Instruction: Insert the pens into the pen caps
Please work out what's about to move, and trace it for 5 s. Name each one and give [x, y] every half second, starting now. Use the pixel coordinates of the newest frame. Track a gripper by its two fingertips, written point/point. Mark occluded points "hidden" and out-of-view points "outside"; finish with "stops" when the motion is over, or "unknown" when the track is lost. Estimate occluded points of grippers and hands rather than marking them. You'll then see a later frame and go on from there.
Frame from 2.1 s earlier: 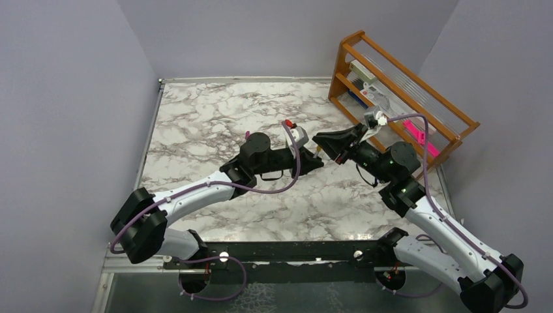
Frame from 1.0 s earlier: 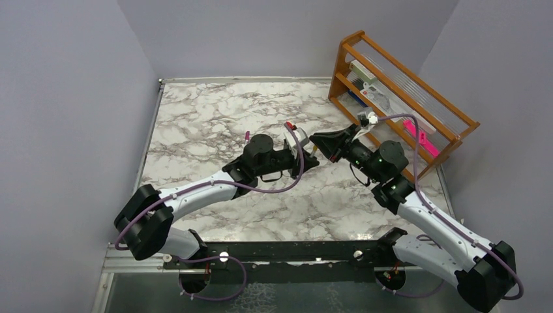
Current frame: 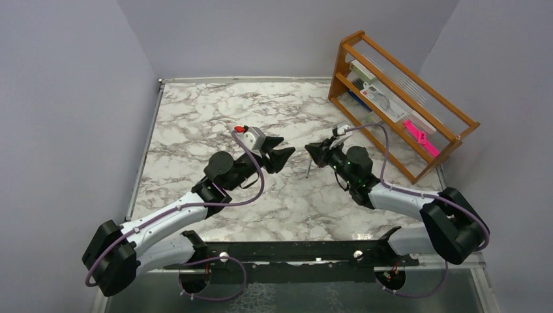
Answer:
white pen with yellow cap: [309, 165] [311, 157] [306, 157] [280, 144] [267, 162] [258, 158] [258, 158] [258, 158] [258, 158] [256, 158] [253, 157]
robot's left gripper: [285, 139]/[295, 147] [282, 138]/[292, 147] [281, 139]/[291, 147] [273, 137]/[283, 145] [264, 145]/[275, 152] [259, 152]/[268, 155] [259, 148]/[263, 148] [271, 150]/[273, 150] [268, 157]/[271, 157] [260, 158]/[262, 158] [256, 156]/[259, 156]
robot's right gripper: [307, 144]/[309, 143] [306, 141]/[309, 140] [302, 127]/[305, 126] [265, 131]/[267, 130] [260, 143]/[262, 143] [261, 135]/[269, 135] [287, 139]/[288, 138] [301, 149]/[302, 149] [301, 153]/[302, 153] [302, 155]/[303, 155] [302, 157]/[303, 157]

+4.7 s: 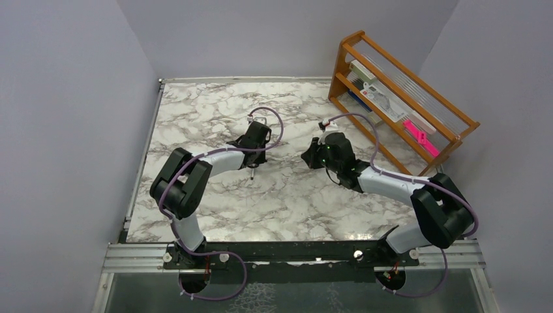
robot's left gripper: [258, 157]/[261, 157] [254, 155]/[257, 155] [253, 154]/[258, 153] [254, 148]/[260, 147] [242, 172]/[243, 172] [239, 159]/[240, 159] [237, 178]/[237, 178] [240, 177]/[240, 177] [243, 172]/[243, 172] [239, 179]/[240, 179] [248, 180]/[248, 180]
robot's right gripper: [302, 155]/[303, 155] [302, 158]/[303, 158] [302, 160]/[303, 160] [303, 162]/[304, 162] [291, 163]/[292, 163] [256, 167]/[256, 166] [265, 158]/[266, 158] [270, 158]/[271, 158] stops

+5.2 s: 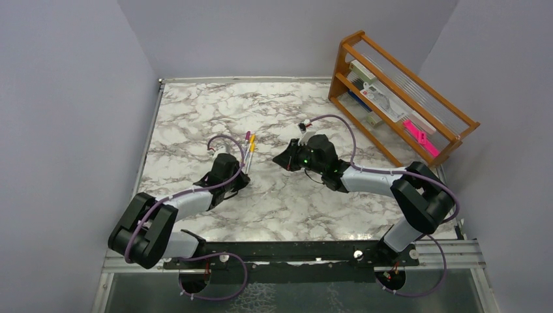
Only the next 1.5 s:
robot's left gripper: [248, 179]/[249, 179] [251, 172]/[251, 172] [249, 161]/[258, 159] [245, 152]/[260, 151]
robot's right gripper: [273, 159]/[274, 159] [274, 161]/[275, 161] [278, 163]/[284, 162] [305, 158]/[321, 155]

